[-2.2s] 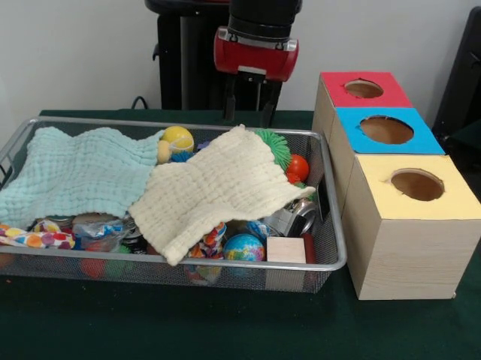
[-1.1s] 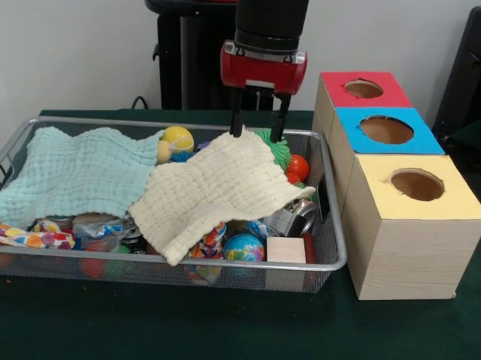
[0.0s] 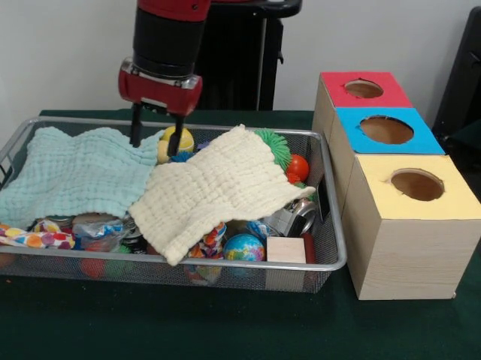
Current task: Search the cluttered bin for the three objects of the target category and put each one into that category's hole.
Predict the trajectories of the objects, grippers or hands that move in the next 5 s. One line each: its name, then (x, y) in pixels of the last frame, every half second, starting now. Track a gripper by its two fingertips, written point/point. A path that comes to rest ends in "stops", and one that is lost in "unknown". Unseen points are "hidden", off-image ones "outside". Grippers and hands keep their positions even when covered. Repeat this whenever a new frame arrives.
light blue cloth: (80, 175) (79, 175) (75, 174) (66, 172) (60, 173) (71, 178) (93, 181) (116, 175) (127, 161) (117, 151) (82, 163)
plush tiger toy: hidden hidden hidden (98, 187) (101, 189) (110, 197) (126, 203) (144, 198) (159, 176) (152, 161) (114, 182)
polka-dot wrapper: hidden hidden hidden hidden hidden hidden hidden hidden (143, 202) (133, 197) (126, 199)
gripper: (166, 155)/(138, 148) (120, 160)/(93, 150) (100, 169)/(76, 160) (89, 193)/(65, 184) (60, 193)/(60, 193) (81, 188)/(81, 188) (102, 165)/(102, 165) (116, 161)/(116, 161) (129, 134)/(129, 134) (90, 111)/(90, 111) (74, 138)/(74, 138)

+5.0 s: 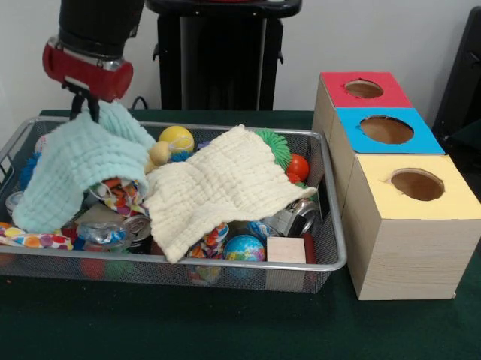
light blue cloth: (82, 163) (106, 184) (109, 190) (111, 192) (108, 189) (104, 187) stops
cream cloth: (220, 190) (226, 192) (230, 194) (231, 194) (229, 194) (227, 194) (226, 194) (226, 194) (224, 193) (221, 191) (222, 189)
plush tiger toy: (114, 182) (139, 207) (146, 218) (147, 226) (142, 228) (138, 228) (138, 228) (138, 228) (137, 228) (135, 226) (135, 223)
gripper: (74, 138)/(74, 138) (133, 177)/(133, 177) (145, 181)/(137, 179) (155, 188)/(127, 182) (184, 175)/(154, 169) (191, 168)/(158, 161) (194, 215)/(159, 208) (192, 248)/(157, 242) (161, 260)/(127, 253) (128, 256)/(96, 248) (118, 236)/(88, 228)

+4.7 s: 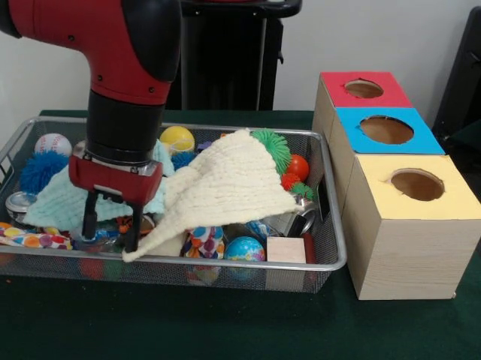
light blue cloth: (104, 187) (103, 186) (103, 185) (103, 185) (101, 185) (101, 185) (101, 185) (100, 185) (90, 187) (86, 188) (85, 188)
cream cloth: (220, 189) (223, 189) (225, 190) (228, 191) (231, 193) (227, 197) (227, 198) (226, 198) (223, 197) stops
plush tiger toy: (134, 224) (136, 223) (138, 224) (138, 228) (135, 227) (135, 227) (135, 227) (133, 227) (127, 227) (123, 224) (120, 220)
gripper: (120, 250)/(89, 241) (125, 232)/(94, 225) (155, 230)/(124, 224) (181, 234)/(151, 230) (192, 246)/(162, 242) (206, 234)/(175, 231) (203, 218)/(171, 214) (182, 227)/(151, 223) (169, 235)/(140, 230) (164, 231)/(134, 226) (156, 219)/(126, 213)

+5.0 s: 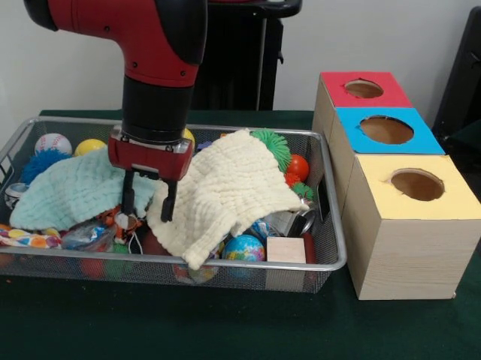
light blue cloth: (85, 188) (82, 188) (80, 191) (77, 191) (76, 190) (84, 188) (109, 214) (107, 223) (132, 211) (133, 214) (125, 216)
cream cloth: (220, 196) (220, 196) (220, 196) (218, 196) (218, 196) (218, 196) (220, 196) (226, 195) (238, 192) (242, 196) (239, 200)
plush tiger toy: (120, 220) (119, 218) (123, 223) (114, 224) (111, 220) (133, 200) (156, 185) (157, 202) (204, 188) (210, 192) (190, 205)
crushed clear plastic bottle: (88, 236) (89, 235) (87, 237) (78, 236) (77, 232) (81, 233) hidden hidden (92, 236) (92, 236) hidden
polka-dot wrapper: hidden hidden hidden hidden (134, 200) hidden hidden (128, 187) (135, 187) stops
gripper: (156, 219)/(126, 213) (143, 212)/(114, 205) (134, 232)/(106, 225) (114, 243)/(91, 236) (106, 235)/(99, 233) (134, 211)/(125, 209) (161, 188)/(150, 186) (159, 218)/(152, 216) (207, 198)/(200, 197) (220, 205)/(197, 201) (198, 219)/(166, 213)

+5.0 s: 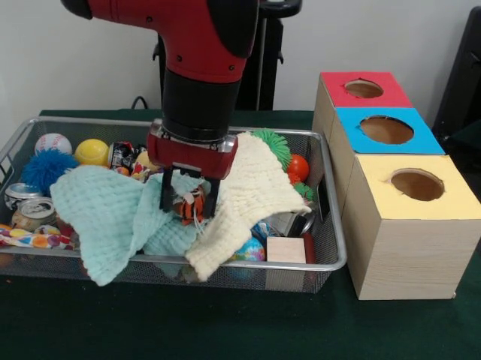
plush tiger toy: (190, 205) (189, 200) (189, 200) (182, 204) (178, 208) (179, 209) (180, 210) (184, 214) (181, 213) stops
gripper: (198, 219)/(166, 213) (211, 184)/(181, 176) (202, 169)/(173, 161) (186, 215)/(156, 207) (190, 220)/(156, 212) (196, 207)/(163, 199) (201, 216)/(170, 209) (208, 227)/(178, 220) (199, 229)/(169, 221) (189, 200)/(159, 191) (188, 193)/(158, 183)

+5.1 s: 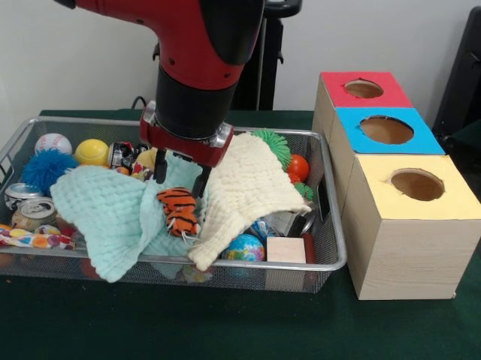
light blue cloth: (126, 214) (126, 216) (126, 220) (125, 225) (129, 226) (162, 211) (202, 200) (189, 204) (185, 197) (180, 200) (159, 220)
plush tiger toy: (179, 211) (181, 214) (185, 222) (190, 235) (194, 225) (213, 167) (225, 112) (209, 124) (205, 123) (195, 135) (157, 202)
gripper: (188, 194)/(158, 184) (191, 201)/(162, 191) (194, 223)/(166, 215) (184, 249)/(168, 245) (178, 239)/(176, 239) (192, 185)/(190, 184) (204, 130)/(202, 130) (191, 138)/(189, 137) (186, 135)/(184, 134) (185, 132)/(183, 131) (143, 213)/(141, 212)

